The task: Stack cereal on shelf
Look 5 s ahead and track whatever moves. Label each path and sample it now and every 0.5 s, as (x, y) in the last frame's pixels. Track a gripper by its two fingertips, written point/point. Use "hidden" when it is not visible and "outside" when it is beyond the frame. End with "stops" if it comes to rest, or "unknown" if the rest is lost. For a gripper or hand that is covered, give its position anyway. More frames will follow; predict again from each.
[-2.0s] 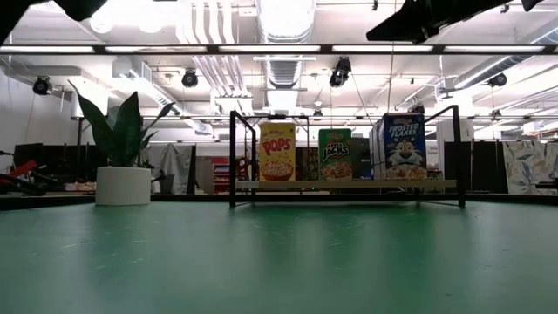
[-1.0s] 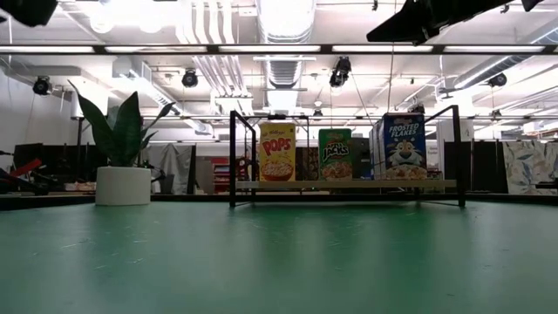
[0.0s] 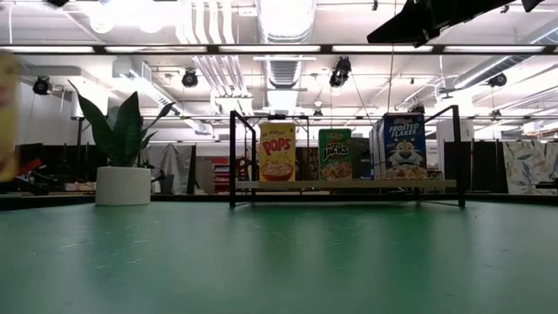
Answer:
yellow Corn Pops cereal box: (0, 118) (173, 61) (264, 86) (266, 97) (283, 100) (278, 128) (277, 138) (279, 140) (285, 145) (289, 148) (289, 148)
robot's left gripper: outside (161, 36)/(164, 25) (259, 59)/(256, 56) (264, 72)/(258, 70) (282, 71)/(276, 72) (276, 106)/(271, 105) (279, 113)/(275, 113) (280, 115)/(277, 115) (282, 116)/(278, 117) (283, 106)/(279, 106) (311, 87)/(311, 85)
robot's right gripper: (366, 38)/(366, 38) (367, 40)/(367, 40) (368, 45)/(368, 45) stops

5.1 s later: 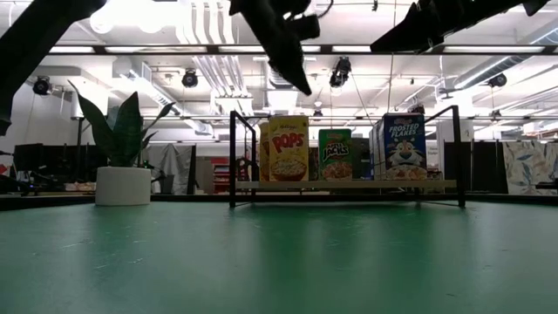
yellow Corn Pops cereal box: (289, 148) (289, 148) (282, 149) (276, 150) stops
robot's left gripper: (310, 93)/(309, 93) (303, 113)/(303, 113) (294, 117)/(294, 117) (286, 119)/(286, 119) (289, 107)/(289, 107) (302, 97)/(302, 97) (295, 110)/(295, 110) (294, 118)/(294, 118) (290, 124)/(290, 124) (290, 121)/(290, 121) (296, 87)/(296, 87)

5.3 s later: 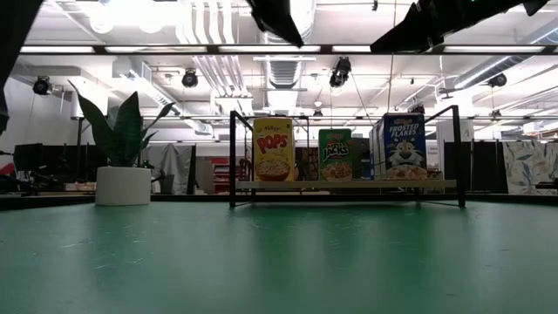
robot's left gripper: (300, 48)/(300, 48) outside outside outside stops
robot's right gripper: (369, 47)/(369, 47) (368, 42)/(368, 42) outside (459, 17)/(459, 17) outside outside outside outside outside outside (530, 39)/(522, 56)

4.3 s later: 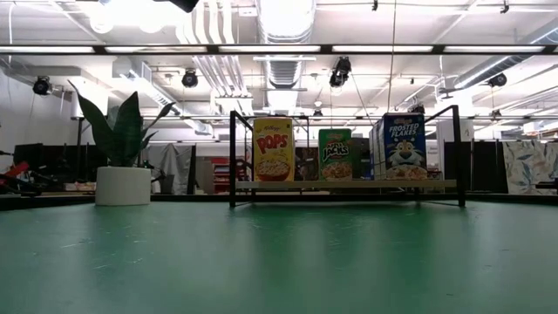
green Apple Jacks cereal box: hidden (509, 89) (445, 84) (337, 76) (335, 113) (339, 134) (335, 139) (332, 146) (331, 150) stops
robot's right gripper: outside outside (420, 44)/(419, 57) (344, 52)/(345, 61) (336, 97)/(333, 99) (339, 119)/(336, 119) (333, 122)/(330, 123) (333, 126)/(330, 126) (331, 117)/(329, 118) (326, 110)/(326, 111) (329, 125)/(329, 125)

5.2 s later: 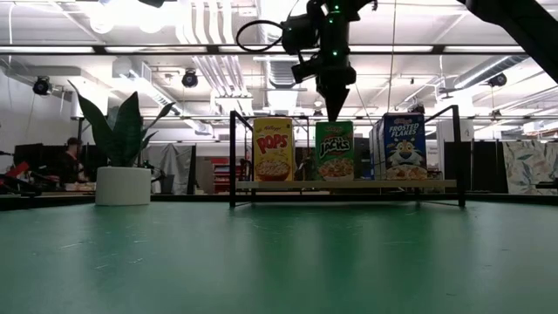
robot's right gripper: (331, 125)/(331, 125) (330, 125)/(330, 125) (326, 112)/(326, 112) (319, 121)/(319, 121) (335, 136)/(335, 136) (328, 122)/(328, 122) (311, 118)/(311, 118) (313, 121)/(313, 121) (317, 123)/(317, 123) (315, 112)/(315, 112) (326, 112)/(326, 112)

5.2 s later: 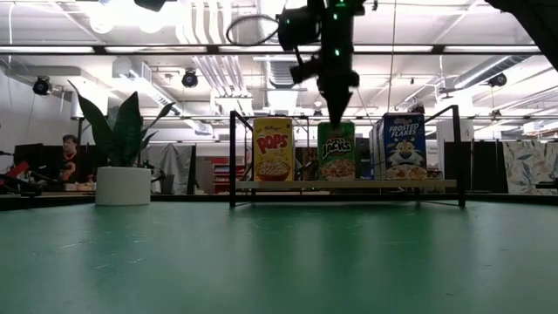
robot's left gripper: outside outside outside outside outside outside outside outside outside (185, 18)/(185, 18) outside
robot's right gripper: (333, 129)/(333, 129) (342, 141)/(342, 141) (340, 142)/(340, 141) (324, 142)/(324, 142) (325, 141)/(325, 141) (341, 142)/(341, 142) (342, 142)/(342, 142) (334, 118)/(334, 118) (318, 58)/(318, 58) (354, 3)/(354, 3) outside

